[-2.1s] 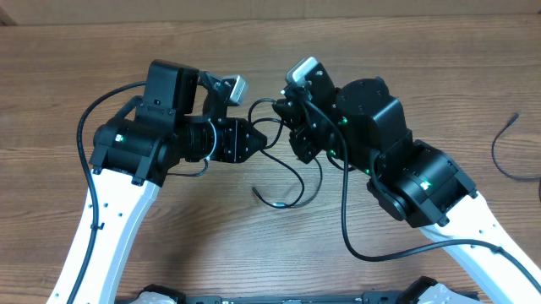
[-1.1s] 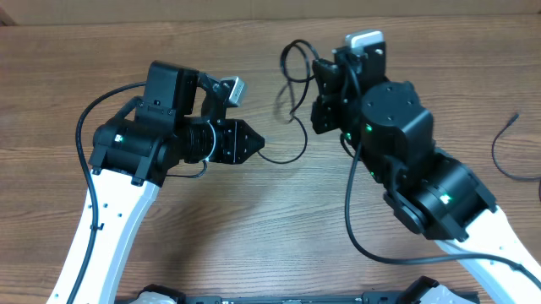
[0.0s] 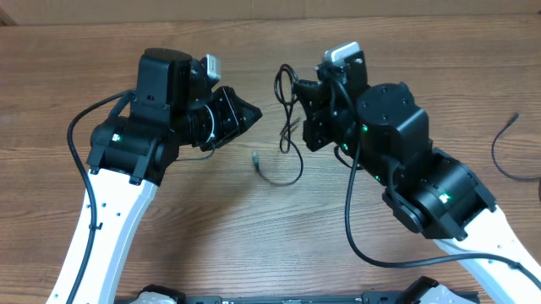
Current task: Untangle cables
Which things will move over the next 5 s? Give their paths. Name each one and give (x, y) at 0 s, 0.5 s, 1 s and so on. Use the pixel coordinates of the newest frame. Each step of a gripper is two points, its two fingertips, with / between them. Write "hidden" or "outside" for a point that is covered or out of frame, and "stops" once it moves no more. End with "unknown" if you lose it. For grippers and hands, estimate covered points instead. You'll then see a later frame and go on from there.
black cable with silver plug: (286, 125) (277, 140) (269, 145) (264, 145) (265, 147) (267, 149) (270, 139) (266, 143) (269, 142) (276, 141) (277, 135)
robot's right gripper: (298, 87)/(298, 87) (280, 95)/(280, 95) (271, 103)/(271, 103) (265, 103)/(265, 103) (260, 118)/(276, 105) (262, 116)/(274, 106) (271, 102)/(271, 102) (314, 73)/(314, 73) (318, 83)/(342, 77) (281, 112)/(288, 109) (284, 108)/(285, 107)

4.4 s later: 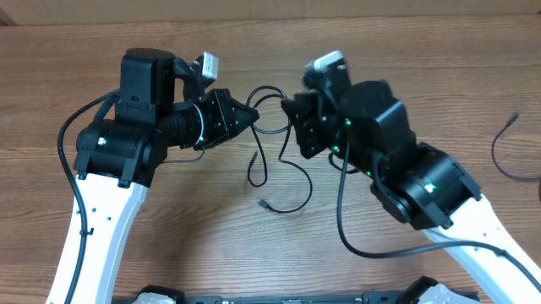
black cable with silver plug: (276, 142) (276, 135) (282, 133) (334, 101) (318, 121) (294, 142) (289, 142) (282, 142) (276, 145) (274, 144) (271, 144)
robot's right gripper: (287, 106)/(293, 102) (283, 110)/(283, 110) (297, 94)/(298, 94) (373, 60)/(373, 60) (336, 89)/(336, 89) (307, 107)/(307, 107) (291, 106)/(291, 106) (290, 106)/(290, 106) (283, 108)/(283, 108) (278, 114)/(286, 108) (282, 114)/(289, 108)

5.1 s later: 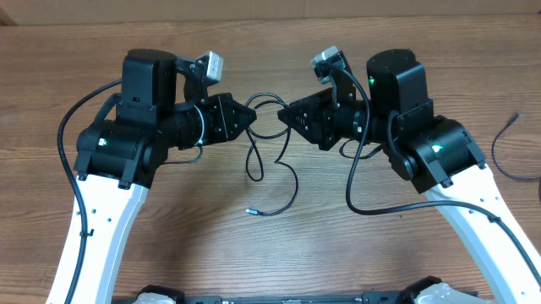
black cable with silver plug: (270, 144) (274, 141) (278, 139) (274, 141) (276, 139) (279, 137) (281, 135) (277, 140) (273, 145) (280, 145) (286, 148)
robot's left gripper: (254, 114)/(254, 114) (255, 114)/(256, 113) (255, 117)/(255, 117) (255, 118)/(255, 118) (262, 115)/(262, 115) (266, 116)/(266, 116) (263, 121)/(263, 121) (260, 134)/(260, 134) (259, 133)/(259, 133) (276, 128)/(276, 128) (283, 131)/(283, 131)
robot's right gripper: (282, 115)/(290, 110) (289, 108)/(289, 108) (308, 85)/(308, 85) (326, 81)/(340, 78) (293, 109)/(300, 104) (288, 100)/(291, 98) (288, 81)/(289, 81) (341, 36)/(341, 36) (340, 60)/(359, 58) (294, 105)/(310, 89) (299, 96)/(299, 96)

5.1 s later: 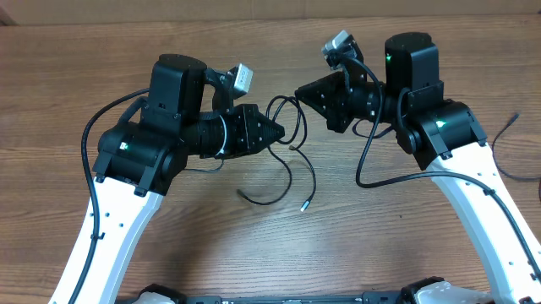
black cable with silver plug: (287, 149) (286, 151) (284, 154) (276, 145) (294, 149) (287, 152) (287, 149) (290, 137) (299, 131) (284, 148) (286, 149)
robot's right gripper: (298, 95)/(300, 92) (289, 109)/(299, 94) (286, 111)/(289, 105) (297, 92)/(297, 92) (318, 77)/(318, 77) (288, 117)/(298, 98) (291, 105)/(291, 105) (297, 89)/(297, 89) (321, 61)/(321, 61) (321, 72)/(332, 67) (297, 113)/(306, 96)

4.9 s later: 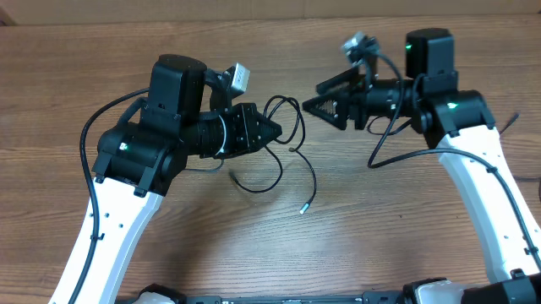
black cable with silver plug: (285, 148) (291, 152) (296, 124) (312, 121) (328, 117) (310, 118) (290, 122) (291, 128) (291, 126) (294, 119) (293, 120)
robot's left gripper: (281, 129)/(281, 129) (290, 131)/(290, 131) (284, 139)/(284, 139) (283, 140)/(285, 140) (283, 141)/(285, 140) (268, 139)/(272, 137) (271, 140)/(275, 138) (288, 126)/(293, 124) (293, 125)/(299, 124) (302, 128)/(309, 128) (294, 136)/(303, 138)
robot's right gripper: (303, 108)/(313, 92) (292, 104)/(292, 104) (298, 70)/(298, 70) (304, 63)/(304, 63) (349, 69)/(349, 69) (316, 73)/(316, 73) (300, 87)/(300, 87) (300, 95)/(300, 95) (299, 92)/(299, 92) (298, 82)/(298, 82) (298, 82)/(298, 82)

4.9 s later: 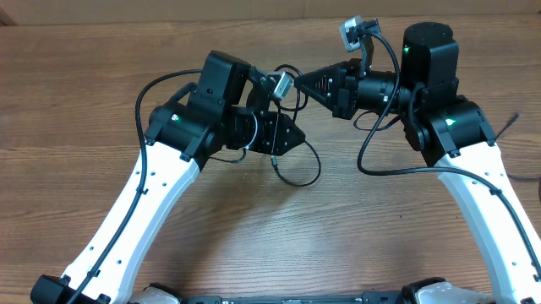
black cable with silver plug: (292, 119) (293, 122) (292, 124) (290, 119) (286, 113) (286, 115) (287, 117) (275, 135) (287, 121) (345, 103) (322, 117)
robot's left gripper: (295, 136)/(304, 138) (292, 134)/(301, 138) (277, 125)/(289, 132) (271, 118)/(285, 126) (274, 114)/(288, 123) (276, 113)/(287, 120) (281, 118)/(281, 118) (251, 121)/(252, 121) (206, 125)/(207, 125) (180, 133)/(197, 139) (196, 121)/(221, 125)
robot's right gripper: (298, 83)/(298, 83) (302, 80)/(302, 80) (301, 81)/(301, 81) (298, 77)/(298, 77) (300, 66)/(300, 66) (297, 64)/(297, 64) (296, 68)/(296, 68) (317, 79)/(317, 79) (360, 74)/(360, 74) (391, 68)/(391, 68) (340, 79)/(340, 79)

